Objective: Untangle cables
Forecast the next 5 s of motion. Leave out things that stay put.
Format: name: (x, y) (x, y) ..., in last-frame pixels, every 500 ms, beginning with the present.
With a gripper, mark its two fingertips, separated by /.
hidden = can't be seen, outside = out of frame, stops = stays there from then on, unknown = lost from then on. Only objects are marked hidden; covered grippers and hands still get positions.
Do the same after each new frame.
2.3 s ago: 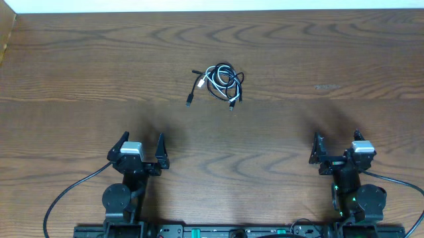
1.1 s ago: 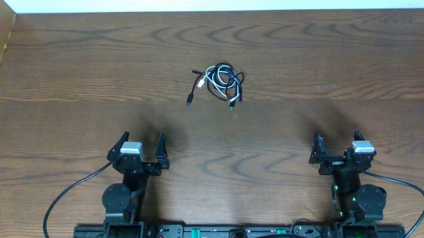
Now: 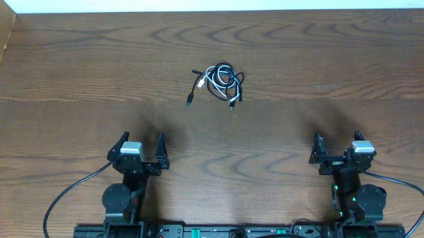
robot's left gripper: (130, 134)/(162, 135) (130, 134)/(162, 135) (130, 134)/(162, 135) (130, 134)/(162, 135) (141, 137)/(168, 136) (147, 136)/(173, 133) (144, 137)/(173, 133) (143, 145)/(172, 141) (160, 152)/(186, 147) (161, 140)/(186, 135) (152, 116)/(180, 110)
robot's right gripper: (316, 133)/(352, 132) (316, 133)/(352, 132) (316, 133)/(352, 132) (316, 133)/(352, 132) (316, 133)/(352, 132) (316, 133)/(352, 132) (315, 133)/(350, 133) (314, 138)/(348, 141) (315, 140)/(350, 142) (312, 136)/(347, 137) (309, 135)/(344, 136)

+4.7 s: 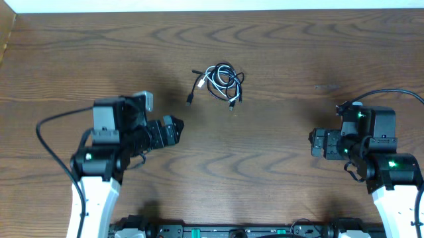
black cable: (222, 83) (222, 83) (222, 83) (222, 83) (222, 83) (222, 83) (226, 86) (238, 105) (257, 129) (268, 140) (266, 143)
white cable: (222, 80) (222, 80) (222, 80) (222, 80) (222, 80) (222, 80) (227, 81) (240, 99) (261, 124) (274, 136) (275, 138)
robot's left gripper: (155, 129)/(182, 123) (149, 102)/(178, 97) (170, 82)/(201, 86) (189, 73)/(219, 78) (207, 70)/(234, 80) (207, 79)/(232, 88) (206, 87)/(220, 92) (217, 98)/(219, 98) (243, 123)/(244, 123) (263, 130)/(264, 130) (264, 130)/(265, 131)
robot's right gripper: (310, 136)/(345, 136) (309, 135)/(343, 136) (309, 135)/(343, 136) (309, 135)/(343, 136) (309, 135)/(343, 136) (309, 135)/(343, 136) (309, 135)/(343, 136) (309, 134)/(343, 134) (296, 131)/(326, 130) (289, 131)/(313, 136) (285, 137)/(296, 142)

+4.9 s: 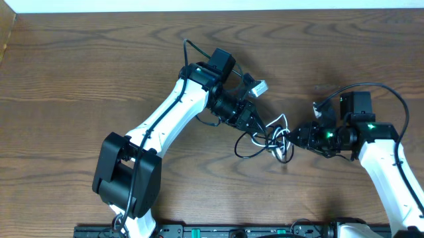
black cable: (266, 142) (266, 145) (254, 143) (240, 137) (236, 145) (231, 153) (226, 158) (221, 164) (217, 168) (218, 168) (223, 159)
white cable: (274, 138) (276, 140) (256, 141) (244, 134) (240, 141) (237, 149) (232, 155) (228, 161) (225, 165) (226, 164) (231, 155)
robot's left gripper: (264, 130)/(265, 131) (264, 130)/(265, 131) (236, 122)/(252, 129) (206, 106)/(233, 120) (199, 123)/(228, 137) (192, 150)/(224, 159) (192, 163)/(224, 170) (203, 142)/(233, 153) (202, 154)/(228, 163) (207, 162)/(226, 170) (223, 152)/(227, 154)
robot's right gripper: (287, 137)/(298, 142) (280, 139)/(293, 144) (290, 144)/(308, 149) (293, 147)/(317, 153) (293, 146)/(318, 153) (293, 147)/(318, 153) (275, 144)/(298, 146) (284, 148)/(312, 153) (299, 149)/(330, 158) stops

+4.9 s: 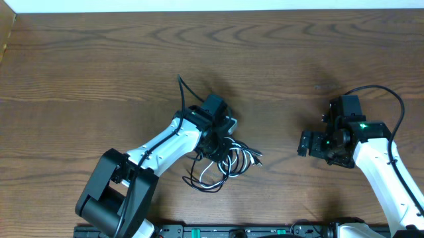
black cable: (222, 166) (226, 130) (228, 124) (230, 119) (231, 115) (232, 114) (239, 112) stops
white cable: (229, 163) (236, 121) (237, 117) (238, 113) (238, 110) (239, 110) (242, 108) stops
robot's left gripper: (220, 157)/(225, 159) (234, 110)/(238, 111) (219, 120)/(238, 126) (230, 109)/(247, 115) (222, 114)/(239, 120) (225, 112)/(237, 115) (231, 112)/(232, 112) (229, 112)/(237, 114) (230, 99)/(241, 102) (227, 106)/(239, 109) (227, 106)/(238, 109)

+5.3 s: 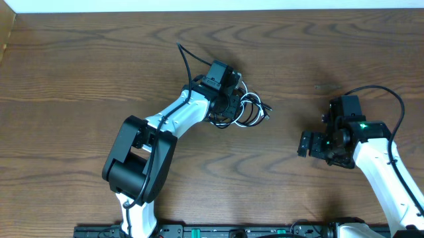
black cable: (241, 111) (241, 111) (241, 111) (238, 114) (232, 118) (217, 122) (212, 124) stops
white cable: (244, 108) (244, 108) (244, 108) (242, 110) (237, 112) (221, 118) (215, 120) stops
robot's left gripper: (227, 106)/(238, 109) (226, 108)/(238, 111) (226, 108)/(238, 111) (231, 108)/(234, 109) (223, 117)/(226, 118) (215, 106)/(229, 109) (212, 106)/(233, 110) stops

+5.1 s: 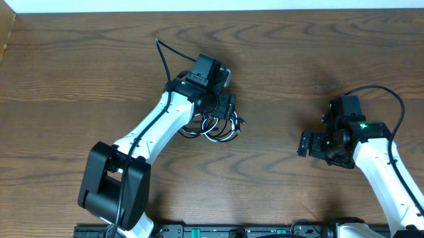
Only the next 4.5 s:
black cable: (212, 124) (212, 124) (212, 124) (212, 124) (212, 124) (212, 124) (212, 124) (212, 124) (212, 124) (223, 115)
white cable: (215, 120) (215, 120) (215, 120) (215, 120) (215, 120) (215, 120) (215, 120) (215, 120) (215, 120) (228, 109)
robot's left gripper: (213, 105)/(233, 110) (213, 105)/(233, 110) (213, 105)/(233, 110) (213, 106)/(233, 110) (211, 109)/(233, 113) (210, 109)/(234, 113) (195, 97)/(219, 98) (194, 102)/(219, 102) (211, 111)/(213, 111) (233, 74)/(234, 74)
robot's right gripper: (299, 150)/(331, 159) (299, 150)/(331, 159) (299, 150)/(331, 159) (299, 150)/(331, 159) (299, 150)/(331, 159) (299, 150)/(331, 159) (301, 145)/(333, 154) (308, 125)/(340, 133) (302, 126)/(333, 134) (287, 117)/(315, 124)

